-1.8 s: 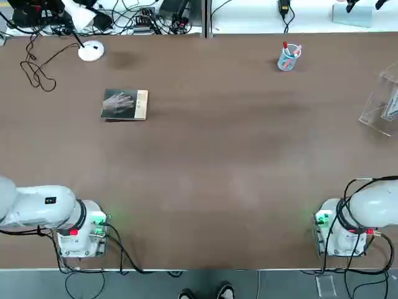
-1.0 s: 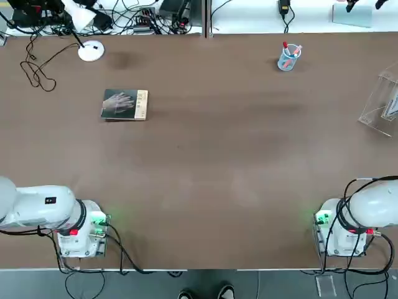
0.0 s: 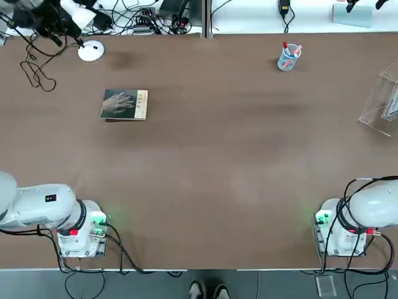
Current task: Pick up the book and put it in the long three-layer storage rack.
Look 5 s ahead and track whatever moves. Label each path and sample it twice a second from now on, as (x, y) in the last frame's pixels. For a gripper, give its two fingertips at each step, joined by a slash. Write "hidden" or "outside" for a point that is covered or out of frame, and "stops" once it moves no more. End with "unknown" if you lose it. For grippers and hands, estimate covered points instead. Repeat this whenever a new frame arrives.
left gripper: (60, 45)/(83, 45) (71, 64)/(89, 61) (78, 76)/(93, 74) (85, 89)/(98, 87) (91, 94)/(101, 90) (93, 96)/(99, 91) (95, 94)/(98, 88) (97, 95)/(100, 89) (99, 96)/(101, 89) (101, 97)/(103, 91) (102, 97)/(105, 92)

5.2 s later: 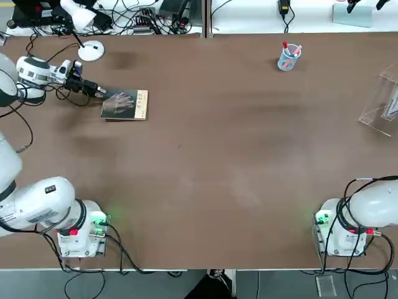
left gripper: (103, 97)/(106, 92) (105, 97)/(107, 92) (106, 98)/(109, 92) (108, 98)/(111, 93) (109, 99)/(112, 93) (109, 99)/(112, 94) (109, 98)/(111, 95) (110, 98)/(111, 96) (110, 98)/(111, 96) (111, 98)/(112, 96) (110, 91)/(111, 89)

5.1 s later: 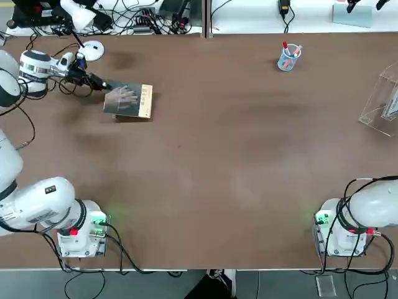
dark book with hands on cover: (128, 99) (136, 86) (150, 71) (166, 57) (185, 46) (204, 43) (223, 47) (239, 51) (254, 54) (262, 52) (268, 53)
left gripper: (110, 89)/(111, 87) (118, 75)/(119, 73) (130, 60)/(132, 58) (145, 46)/(146, 44) (163, 38)/(163, 36) (181, 35)/(182, 33) (199, 38)/(200, 36) (216, 40)/(216, 38) (230, 43)/(230, 41) (237, 42)/(238, 40) (243, 44)/(244, 43)
right gripper: (349, 12)/(378, 9) (349, 12)/(378, 9) (349, 12)/(378, 9) (349, 12)/(378, 9) (348, 12)/(377, 9) (346, 14)/(375, 11) (342, 16)/(370, 14) (341, 13)/(364, 17) (344, 16)/(362, 23) (341, 24)/(351, 35) (332, 25)/(336, 40)

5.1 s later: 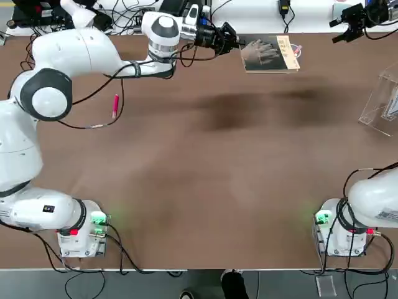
right gripper: (330, 25)/(333, 41) (324, 33)/(323, 49) (318, 36)/(314, 53) (313, 36)/(307, 54) (309, 38)/(302, 57) (305, 39)/(298, 59) (305, 38)/(298, 59) (302, 42)/(295, 63) (295, 47)/(291, 69) (291, 49)/(287, 73) (291, 47)/(287, 71)

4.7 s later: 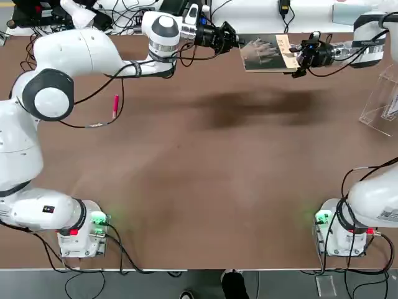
dark book with hands on cover: (269, 53) (269, 53) (269, 52) (269, 51) (272, 51) (278, 50) (293, 52) (313, 51) (334, 50) (354, 53) (371, 58)
left gripper: (244, 44)/(244, 42) (244, 44)/(244, 42) (244, 44)/(244, 42) (243, 44)/(244, 41) (240, 45)/(244, 35) (237, 47)/(244, 29) (227, 46)/(238, 30) (211, 44)/(225, 30) (182, 40)/(197, 28) (153, 36)/(170, 26) (129, 33)/(148, 25)
right gripper: (290, 50)/(285, 73) (290, 48)/(288, 70) (287, 53)/(287, 66) (286, 55)/(287, 61) (290, 52)/(291, 57) (295, 50)/(297, 56) (311, 49)/(313, 54) (330, 46)/(333, 50) (350, 43)/(353, 47) (369, 44)/(372, 48) (384, 48)/(387, 52)

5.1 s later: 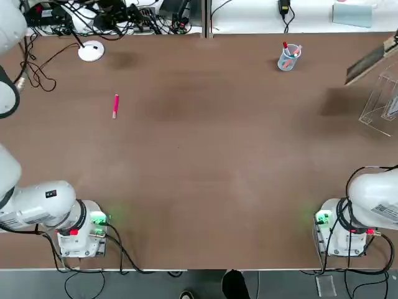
dark book with hands on cover: (374, 60) (384, 67) (391, 73) (396, 76) (397, 77) (396, 78) (397, 80) (397, 82) (397, 81) stops
left gripper: (124, 32)/(144, 25) (112, 35)/(132, 29) (100, 44)/(122, 42) (83, 48)/(106, 47) (62, 45)/(86, 45) (58, 37)/(82, 35) (54, 34)/(78, 32) (49, 31)/(74, 29) stops
right gripper: (387, 49)/(390, 54) (396, 57)/(397, 61) outside outside outside outside outside outside outside outside outside

